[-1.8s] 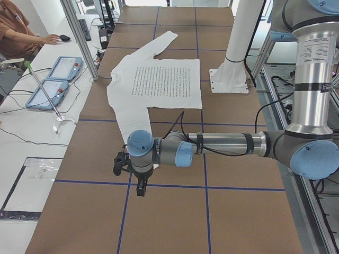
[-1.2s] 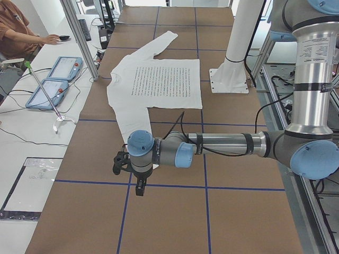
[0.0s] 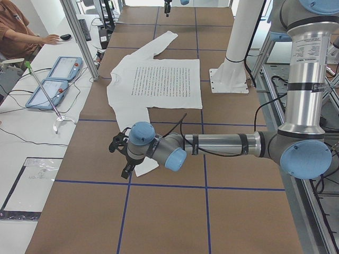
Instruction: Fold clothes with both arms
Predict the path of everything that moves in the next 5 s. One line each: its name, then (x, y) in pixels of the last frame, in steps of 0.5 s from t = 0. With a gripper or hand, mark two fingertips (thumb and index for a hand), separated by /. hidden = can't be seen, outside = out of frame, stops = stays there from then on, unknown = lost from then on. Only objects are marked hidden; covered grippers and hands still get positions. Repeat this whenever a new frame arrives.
robot's right gripper: (169, 18)/(167, 15) (168, 28)/(166, 24) (169, 34)/(168, 30) (171, 36)/(169, 31) (171, 35)/(170, 31) (171, 35)/(170, 31) (169, 34)/(169, 32) (168, 33)/(168, 32) (168, 32)/(168, 32) (167, 31)/(167, 31) (156, 31)/(156, 31)

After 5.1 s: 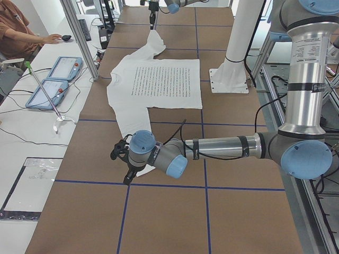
black computer mouse: (66, 38) (68, 37) (69, 37) (69, 39) (69, 41) (63, 43) (57, 44) (55, 45) (54, 45) stops
human hand on the left: (58, 43)/(64, 41) (62, 43)/(67, 40) (66, 43)/(71, 40) (65, 45)/(71, 43) (64, 47)/(70, 45) (59, 48)/(64, 45) (54, 48)/(59, 46) (52, 49)/(57, 47) stops
human hand on the right: outside outside (63, 37)/(68, 35) (64, 39)/(70, 38) (64, 41)/(70, 40) (59, 42)/(65, 41) (55, 42)/(60, 42) (52, 43)/(58, 43) (52, 44)/(57, 44) stops
robot's left gripper: (129, 180)/(139, 164) (129, 180)/(139, 164) (130, 182)/(140, 166) (131, 181)/(141, 165) (131, 180)/(141, 164) (131, 180)/(141, 164) (131, 180)/(141, 164) (129, 175)/(137, 159) (139, 162)/(141, 146) (141, 168)/(143, 153) (141, 174)/(142, 160)
robot's right gripper: (153, 31)/(153, 30) (132, 32)/(133, 32) (129, 52)/(129, 52) (133, 70)/(133, 70) (133, 79)/(133, 79) (132, 85)/(132, 85) (129, 87)/(131, 83) (131, 79)/(134, 74) (140, 57)/(143, 51) (151, 35)/(152, 28) (155, 29)/(155, 23)

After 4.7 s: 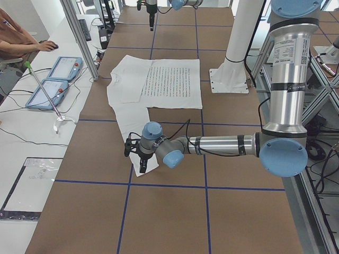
human hand on the left: (50, 50)/(55, 48) (50, 50)/(55, 48) (50, 50)/(55, 48) (47, 47)/(52, 46) (41, 42)/(45, 43) (36, 37)/(39, 40) (33, 35)/(36, 38) stops
human hand on the right: (51, 45)/(56, 46) (50, 44)/(55, 44) (50, 44)/(55, 43) (47, 44)/(52, 44) (43, 45)/(48, 46) (39, 46)/(43, 48) stops
robot's left gripper: (141, 171)/(143, 156) (140, 176)/(142, 161) (140, 178)/(142, 163) (142, 176)/(144, 163) (143, 177)/(145, 165) (143, 176)/(144, 167) (143, 171)/(144, 167) (142, 164)/(142, 164) (142, 160)/(142, 160) (140, 140)/(140, 140) (140, 138)/(140, 138)
robot's right gripper: (153, 31)/(154, 25) (155, 29)/(155, 23) (155, 28)/(156, 22) (155, 28)/(156, 22) (155, 28)/(156, 22) (155, 29)/(156, 22) (155, 28)/(156, 22) (155, 28)/(156, 22) (155, 28)/(155, 21) (155, 25)/(155, 19) (155, 24)/(155, 18)

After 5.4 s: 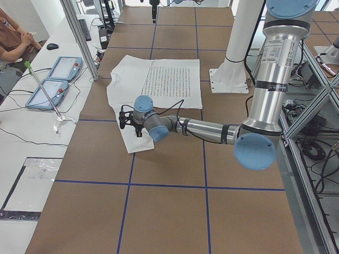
white long-sleeved printed shirt: (149, 93) (150, 89) (152, 84) (153, 81) stops
human hand on the left: (30, 34)/(34, 37) (34, 38)/(39, 41) (37, 41)/(42, 43) (38, 43)/(43, 44) (38, 43)/(44, 44) (39, 43)/(44, 45) (38, 44)/(44, 45) stops
robot's left gripper: (137, 132)/(137, 132) (135, 98)/(135, 98) (138, 63)/(138, 63) (136, 42)/(136, 42) (141, 42)/(141, 42) (147, 43)/(147, 43) (146, 48)/(146, 48) (151, 47)/(150, 46) (153, 50)/(151, 40) (154, 58)/(152, 47) (158, 67)/(158, 56)
robot's right gripper: (155, 24)/(156, 18) (157, 22)/(158, 16) (161, 18)/(161, 12) (164, 15)/(164, 8) (164, 15)/(164, 8) (164, 15)/(164, 8) (164, 15)/(164, 9) (164, 15)/(164, 9) (164, 15)/(164, 9) (163, 15)/(163, 9) (163, 18)/(163, 13)

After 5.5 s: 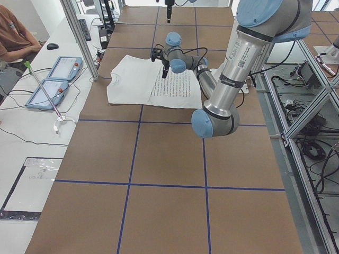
robot's left gripper: (165, 80)/(168, 69) (169, 86)/(173, 75) (170, 86)/(174, 75) (171, 86)/(174, 75) (171, 87)/(174, 75) (171, 87)/(174, 75) (171, 87)/(174, 76) (171, 87)/(174, 76) stops
robot's right gripper: (171, 25)/(172, 20) (183, 37)/(184, 32) (192, 51)/(192, 45) (194, 58)/(194, 51) (196, 59)/(195, 53) (197, 61)/(196, 54) (198, 62)/(198, 55) (199, 63)/(199, 56) stops

